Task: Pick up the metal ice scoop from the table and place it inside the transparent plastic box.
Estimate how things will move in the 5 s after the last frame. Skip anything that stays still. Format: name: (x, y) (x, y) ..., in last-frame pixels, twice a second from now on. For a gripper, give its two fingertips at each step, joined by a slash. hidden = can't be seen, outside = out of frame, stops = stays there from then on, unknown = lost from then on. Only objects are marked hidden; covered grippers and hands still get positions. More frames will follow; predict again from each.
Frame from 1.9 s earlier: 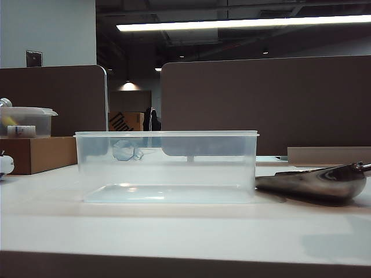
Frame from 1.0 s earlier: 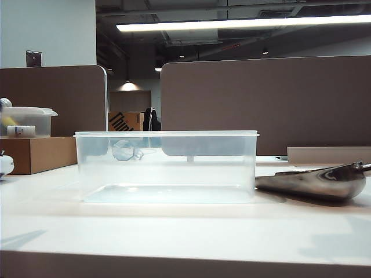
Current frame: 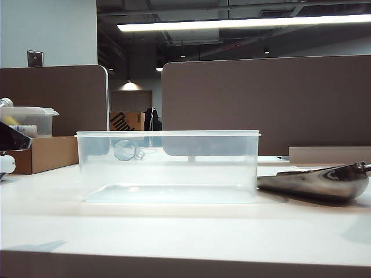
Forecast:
metal ice scoop: (322, 182) (322, 182) (322, 182) (320, 176) (319, 167) (281, 114) (200, 81) (149, 106) (141, 115) (147, 114) (153, 133)
transparent plastic box: (167, 166) (167, 166) (167, 166) (165, 166) (164, 166) (163, 166) (162, 166) (156, 166) (153, 166) stops
robot's left gripper: (30, 141)/(30, 141) (30, 141)/(30, 141) (30, 141)/(30, 141) (30, 141)/(30, 141) (30, 141)/(30, 141) (29, 129)/(29, 129) outside outside stops
robot's right gripper: outside outside outside outside outside (354, 105)/(355, 114) (239, 53)/(242, 61) (186, 93)/(189, 100) (179, 94)/(182, 101) (182, 80)/(186, 87) (183, 92)/(188, 98)

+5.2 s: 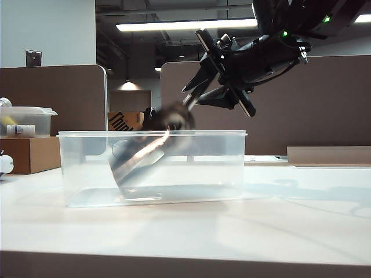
metal ice scoop: (155, 142) (151, 151) (150, 163) (142, 172) stops
robot's right gripper: (184, 90)/(192, 102) (186, 85)/(202, 107) (208, 70)/(226, 88) (238, 22)/(240, 23) outside outside outside outside outside outside outside

